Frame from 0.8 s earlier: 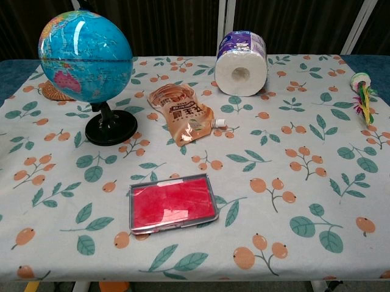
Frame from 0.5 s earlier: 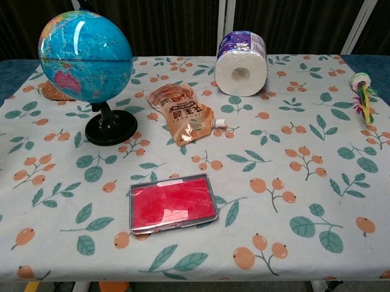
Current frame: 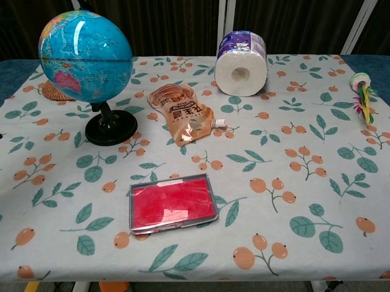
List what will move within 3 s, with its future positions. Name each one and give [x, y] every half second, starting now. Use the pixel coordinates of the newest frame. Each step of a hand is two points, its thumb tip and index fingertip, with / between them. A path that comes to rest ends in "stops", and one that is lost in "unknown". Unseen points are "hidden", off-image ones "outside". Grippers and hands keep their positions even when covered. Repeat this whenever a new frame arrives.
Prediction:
left robot hand: outside outside [48, 138]/[73, 39] [30, 140]/[51, 41] outside [55, 128]/[80, 23] [61, 133]/[88, 34]

